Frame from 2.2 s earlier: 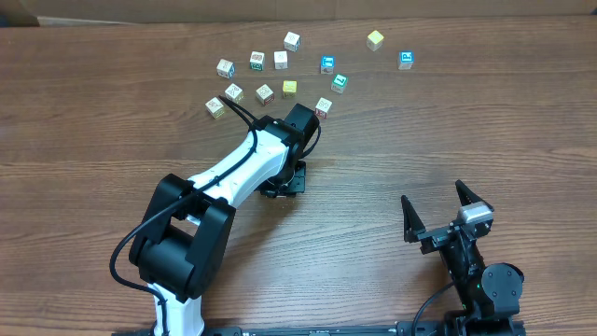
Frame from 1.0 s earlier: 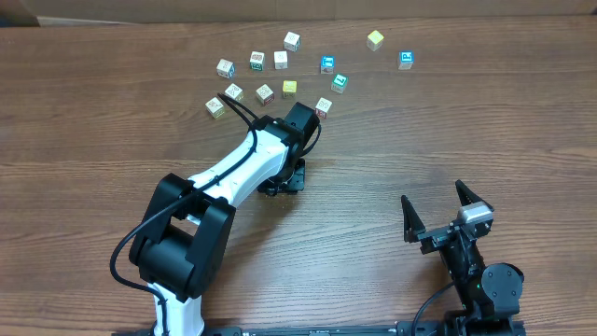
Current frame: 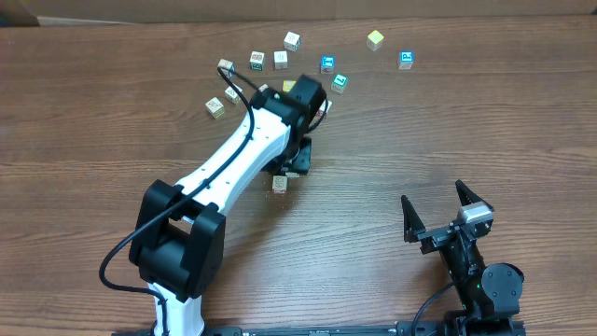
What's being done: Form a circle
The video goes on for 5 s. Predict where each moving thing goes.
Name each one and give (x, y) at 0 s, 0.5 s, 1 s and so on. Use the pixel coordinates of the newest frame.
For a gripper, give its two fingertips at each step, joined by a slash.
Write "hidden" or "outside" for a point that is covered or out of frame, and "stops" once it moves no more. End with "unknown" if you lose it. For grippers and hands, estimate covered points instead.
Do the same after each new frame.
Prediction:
robot's left gripper: (271, 168)/(295, 170) (255, 97)/(296, 95) (207, 77)/(253, 68) (198, 50)/(244, 39) (206, 80)/(241, 73) (192, 104)/(208, 97) (193, 93)/(215, 84) (200, 104)/(222, 95) (198, 111)/(222, 101) (129, 98)/(166, 74) (124, 101)/(161, 77)
robot's right gripper: (407, 197)/(455, 182) (407, 197)/(455, 182) (407, 197)/(455, 182) (407, 197)/(455, 182) (407, 197)/(455, 182) (407, 197)/(455, 182) (407, 197)/(455, 182) (407, 197)/(455, 182) (407, 197)/(455, 182) (404, 197)/(453, 178) (411, 171)/(460, 154)

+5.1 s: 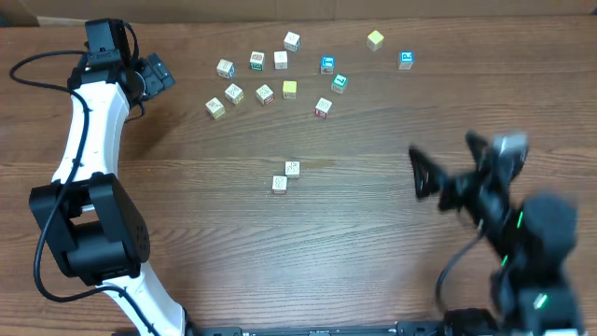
robot's right gripper: (415, 149)/(464, 134) outside (331, 42)/(374, 39) (333, 60)/(338, 60) (281, 71)/(312, 68) (279, 54)/(308, 53) (292, 60)/(310, 60) (287, 81)/(309, 81) (281, 88)/(310, 87) (287, 86)/(298, 85) (290, 88)/(297, 88)

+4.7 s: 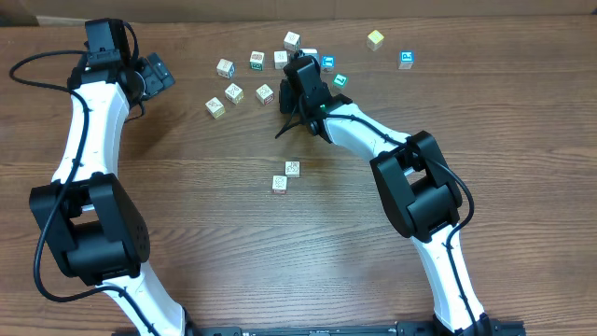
robot's right gripper: (286, 88)/(301, 88) (292, 90)/(299, 90) (320, 84)/(329, 83) (318, 157)/(326, 158) (307, 189)/(315, 191) (306, 184)/(313, 186) (303, 183)/(317, 187) (306, 194)/(320, 198) (308, 195)/(308, 195) (303, 219)/(303, 219) (306, 220)/(306, 220)

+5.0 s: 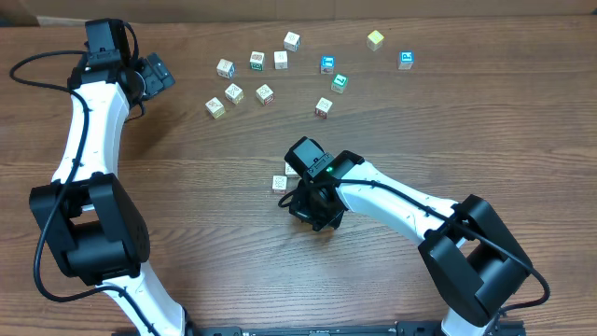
robot's right gripper: (306, 220)/(306, 220) (306, 213)/(306, 213) (306, 209)/(306, 209) (302, 212)/(302, 212) (297, 191)/(324, 194) (296, 196)/(326, 192) (298, 197)/(326, 190) (297, 197)/(324, 187) (298, 194)/(325, 185) (298, 193)/(325, 184) (297, 190)/(323, 180)

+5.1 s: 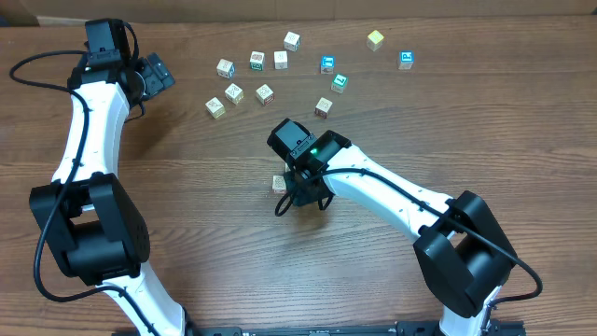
robot's right gripper: (301, 193)/(321, 186) (309, 208)/(309, 208) (308, 213)/(308, 213) (303, 214)/(303, 214) (299, 209)/(299, 209) (301, 212)/(301, 212) (305, 208)/(305, 208) (304, 205)/(304, 205) stops

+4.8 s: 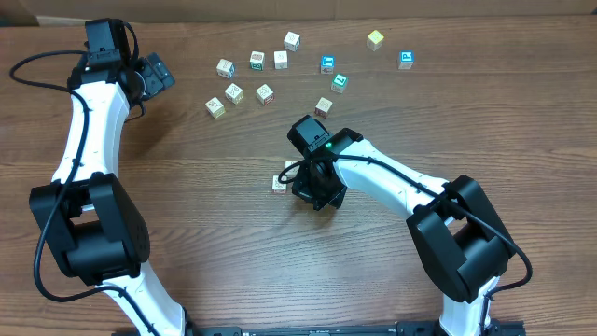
white and red wooden block: (323, 107) (323, 107) (323, 107) (323, 107) hidden hidden (323, 107) (323, 107) hidden hidden (370, 134)
robot's right gripper: (310, 201)/(310, 201) (304, 202)/(304, 202) (300, 197)/(300, 197) (299, 196)/(299, 196) (305, 187)/(305, 187) (321, 163)/(340, 165) (342, 98)/(377, 102) (330, 83)/(366, 90) (318, 103)/(338, 107) (343, 116)/(356, 118) (364, 134)/(380, 137)

